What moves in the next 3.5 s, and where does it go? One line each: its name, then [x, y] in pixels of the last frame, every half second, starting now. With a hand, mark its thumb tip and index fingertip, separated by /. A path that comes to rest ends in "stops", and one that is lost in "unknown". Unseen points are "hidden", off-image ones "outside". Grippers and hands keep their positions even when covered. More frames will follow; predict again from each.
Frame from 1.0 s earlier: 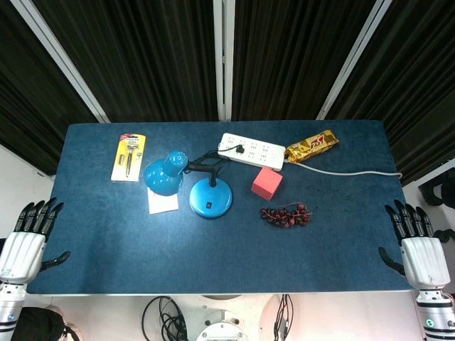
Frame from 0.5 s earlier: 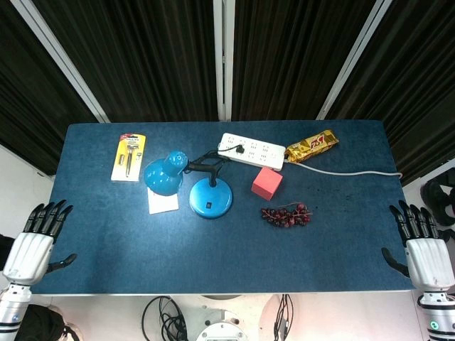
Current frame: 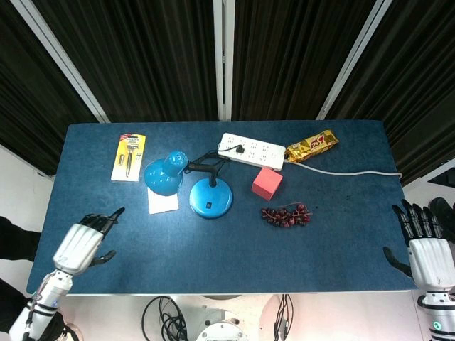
left robot hand: [114, 252]/[124, 209] [155, 238]/[170, 207] [177, 234]/[195, 207] [186, 231]/[206, 206] [189, 230]/[209, 204] [189, 229]/[209, 204] [179, 229]/[195, 202] [132, 230]/[137, 202]
right robot hand: [385, 248]/[394, 205] [391, 248]/[402, 205] [395, 248]/[408, 205] [400, 247]/[414, 204] [406, 245]/[423, 203] [407, 246]/[423, 203] [408, 245]/[425, 201] [395, 246]/[407, 203]

